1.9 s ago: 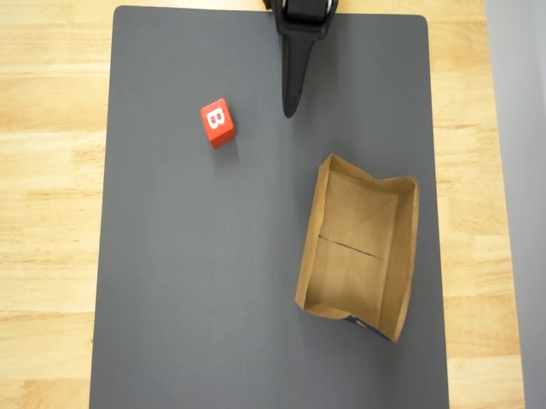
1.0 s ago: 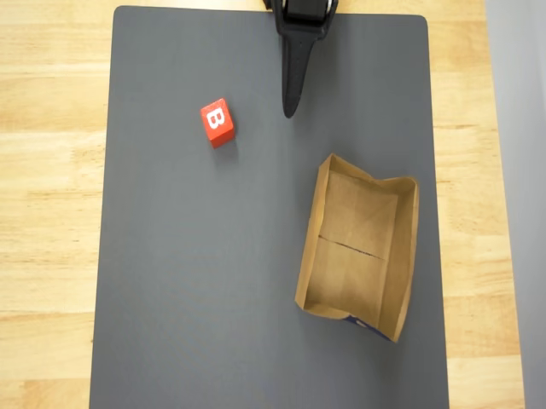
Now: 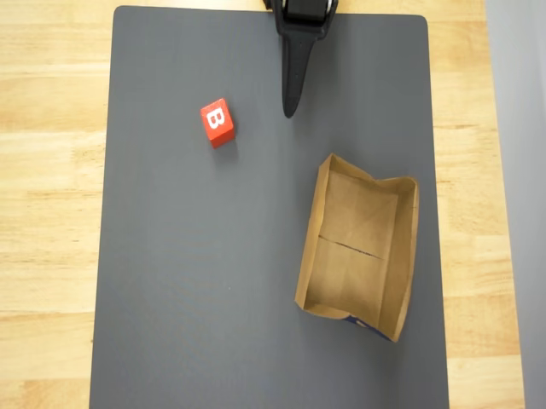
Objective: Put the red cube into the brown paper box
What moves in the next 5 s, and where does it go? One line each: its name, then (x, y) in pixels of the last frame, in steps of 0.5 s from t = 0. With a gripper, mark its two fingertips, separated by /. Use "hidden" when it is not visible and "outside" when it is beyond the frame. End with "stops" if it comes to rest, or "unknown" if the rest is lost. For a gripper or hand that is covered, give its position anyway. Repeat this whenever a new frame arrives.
black robot gripper: (289, 117)/(290, 112) (289, 117)/(290, 112) (289, 117)/(290, 112) (288, 116)/(289, 112) (285, 115)/(286, 110) (274, 112)/(281, 101) (237, 101)/(270, 66) (211, 105)/(258, 54) (193, 118)/(243, 62) (185, 126)/(232, 74) (187, 144)/(228, 92)

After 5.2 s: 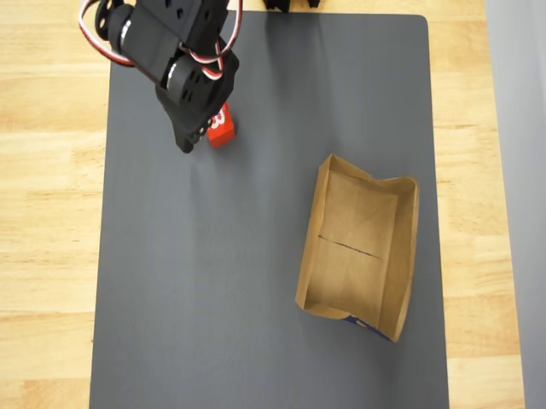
red cube with letter B: (218, 123) (213, 126) (209, 130) (205, 133) (224, 158) (343, 216) (363, 263) (367, 275) (369, 308) stops
brown paper box: (358, 246) (358, 246) (358, 246) (358, 246) (358, 246) (358, 246) (358, 246) (357, 251) (356, 262) stops
black robot gripper: (187, 152)/(226, 100) (188, 151)/(222, 107) (189, 151)/(219, 114) (189, 150)/(215, 121) (215, 179)/(228, 151) (344, 243)/(340, 209) (366, 287)/(357, 252) (371, 285)/(358, 243) (359, 256)/(341, 204) (300, 129)/(300, 101) (289, 113)/(290, 105)

